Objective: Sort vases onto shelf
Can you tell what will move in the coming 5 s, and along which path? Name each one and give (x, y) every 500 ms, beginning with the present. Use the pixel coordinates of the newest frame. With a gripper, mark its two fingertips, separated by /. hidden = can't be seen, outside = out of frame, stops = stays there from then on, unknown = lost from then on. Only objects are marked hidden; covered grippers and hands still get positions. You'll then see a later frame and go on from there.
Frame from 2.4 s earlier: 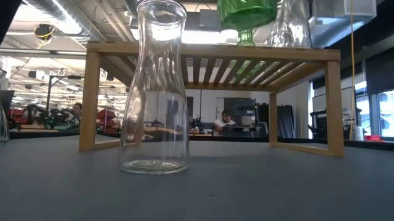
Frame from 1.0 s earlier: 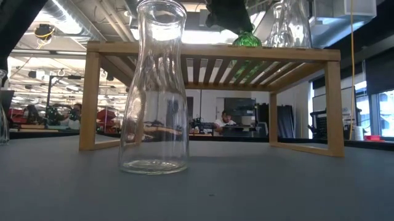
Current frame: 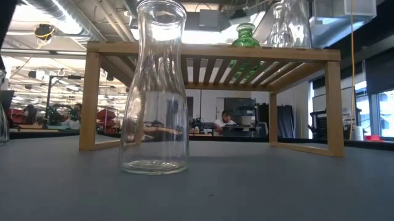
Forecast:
robot's right gripper: outside outside (360, 6)/(371, 22) outside outside outside outside outside outside (389, 42)/(391, 51) (343, 50)/(346, 59)

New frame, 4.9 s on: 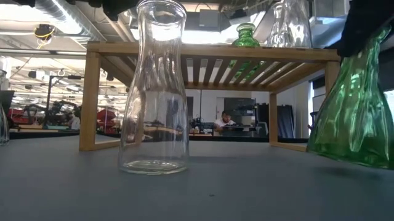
tall green glass vase: (358, 102) (350, 106) (345, 109) (344, 109) (344, 109) (342, 105) (320, 66) (266, 9) (236, 1) (240, 8) (244, 13)
robot's right gripper: (345, 49)/(347, 58) (321, 43)/(331, 60) outside/(371, 9) outside/(383, 56) (299, 58)/(315, 80) (310, 67)/(316, 75) (296, 22)/(301, 32) outside outside outside outside

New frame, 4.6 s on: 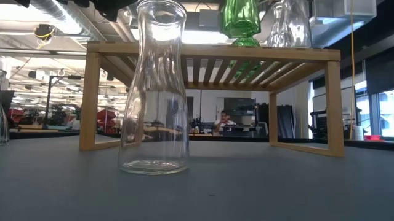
tall green glass vase: (241, 9) (245, 14) (247, 17) (249, 20) (249, 20) (248, 20) stops
clear ribbed glass vase: (294, 20) (294, 20) (294, 20) (294, 20) (290, 21) (290, 21) (289, 21) stops
robot's right gripper: outside outside outside outside outside outside outside/(243, 0) outside/(242, 1) outside/(245, 2) stops

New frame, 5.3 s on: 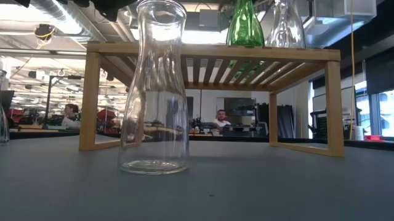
robot's left gripper: outside outside outside outside outside outside outside outside (131, 28)/(107, 8) (127, 13)/outside outside
robot's right gripper: outside outside outside outside (222, 4)/(238, 11) (233, 16)/(246, 17) outside outside outside/(251, 10) outside/(247, 11) outside/(248, 11)

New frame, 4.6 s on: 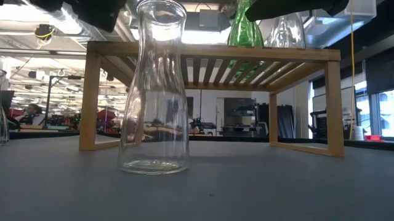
smooth clear glass carafe vase: (156, 91) (156, 91) (156, 91) (161, 91) (166, 91) (166, 91) (167, 91) (164, 88) hidden hidden hidden
robot's left gripper: (124, 2)/outside outside (117, 3)/outside (167, 33)/outside (156, 55)/(137, 30) (174, 64)/(161, 35) (181, 52)/(177, 36) (178, 46)/(172, 29) outside outside outside
robot's right gripper: outside/(248, 11) outside/(248, 11) outside/(249, 13) outside/(249, 12) outside/(247, 10) outside/(243, 17) outside/(244, 24) outside/(244, 25) outside outside outside

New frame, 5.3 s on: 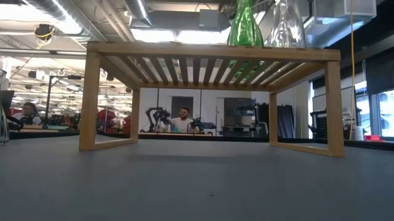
smooth clear glass carafe vase: hidden (134, 1) (146, 9) (173, 16) (199, 26) (209, 43) (210, 46) stops
robot's left gripper: outside outside outside outside (210, 18)/(212, 10) (215, 33)/(218, 25) (215, 34)/(219, 25) (212, 36)/(218, 24) (215, 22)/(220, 8) outside outside

